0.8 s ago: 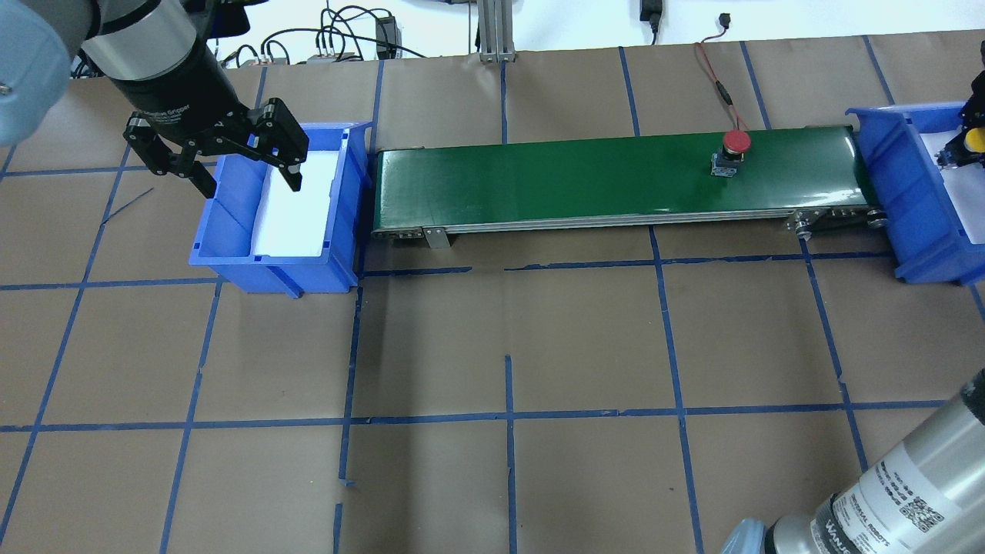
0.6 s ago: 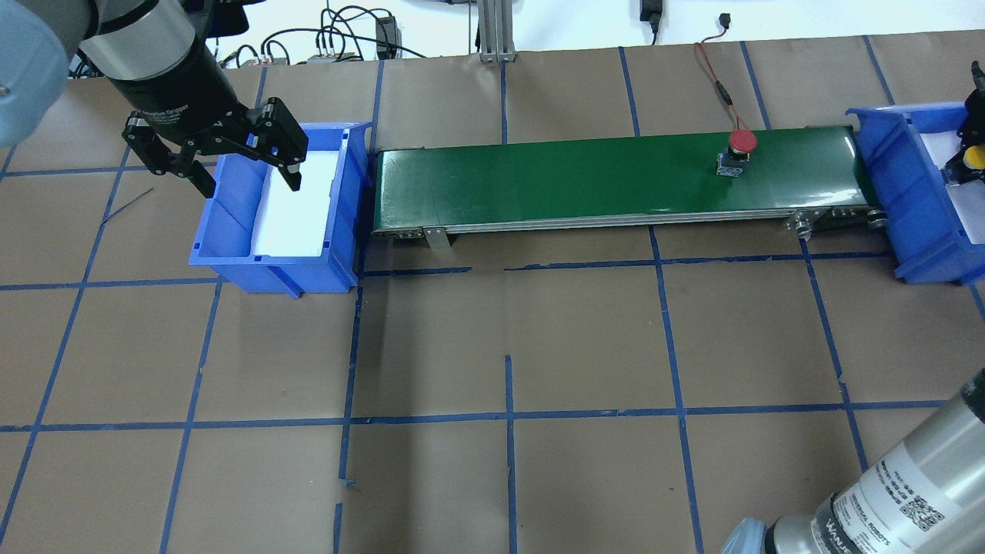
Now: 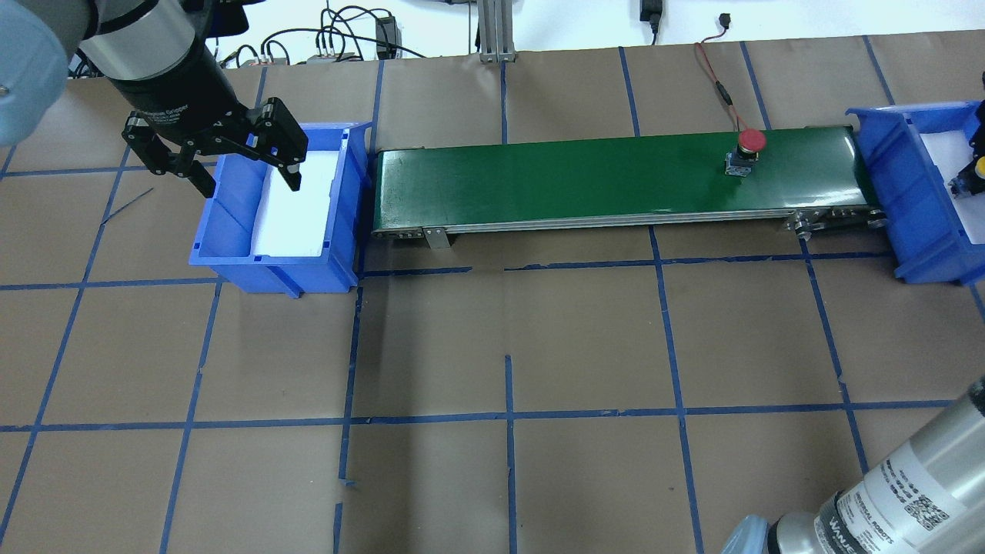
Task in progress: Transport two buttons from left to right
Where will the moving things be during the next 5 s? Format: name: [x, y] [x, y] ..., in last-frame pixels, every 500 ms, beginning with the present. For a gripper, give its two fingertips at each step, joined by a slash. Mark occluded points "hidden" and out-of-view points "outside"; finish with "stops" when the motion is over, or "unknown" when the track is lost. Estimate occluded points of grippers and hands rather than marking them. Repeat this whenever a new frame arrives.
red-capped push button: [746, 151] [756, 151] [766, 150] [776, 149] [785, 149] [793, 150] [802, 152] [818, 144] [874, 103] [933, 116] [958, 159]
robot's right gripper: [982, 190]/[971, 168] outside outside/[964, 91] [894, 168]/[874, 118] [842, 175]/[832, 127] [808, 169]/[796, 121] [801, 178]/[790, 133] [819, 174]/[813, 153] [882, 112]/[873, 92] [968, 138]/[957, 118] [955, 178]/[945, 159]

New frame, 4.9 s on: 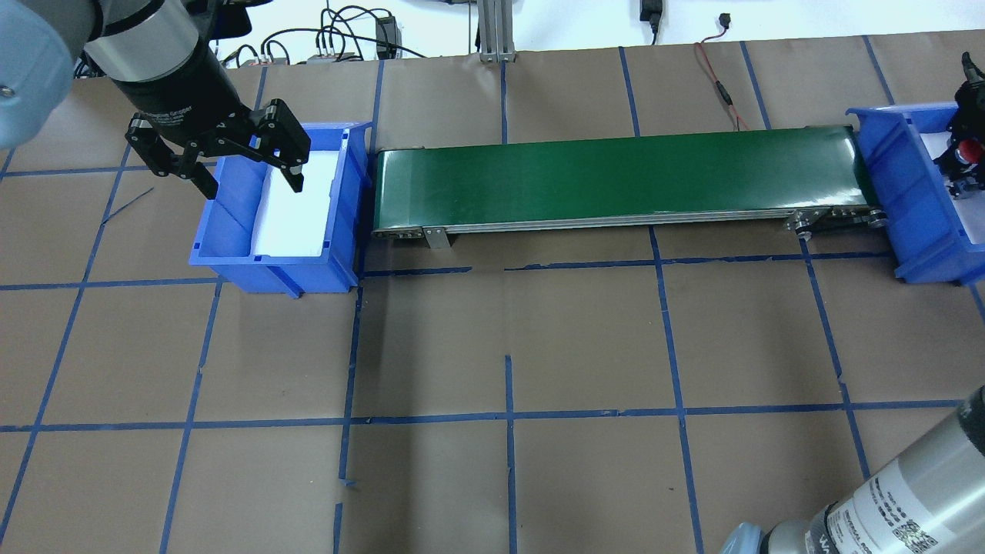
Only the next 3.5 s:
red-capped push button: [959, 158] [949, 166] [941, 170] hidden hidden hidden hidden hidden
robot's right gripper: [958, 176]/[948, 156] [944, 185]/[935, 166] [943, 194]/[932, 169] [983, 183]/[964, 146] outside [954, 170]/[966, 112] [748, 160]/[808, 116] [662, 152]/[737, 127]

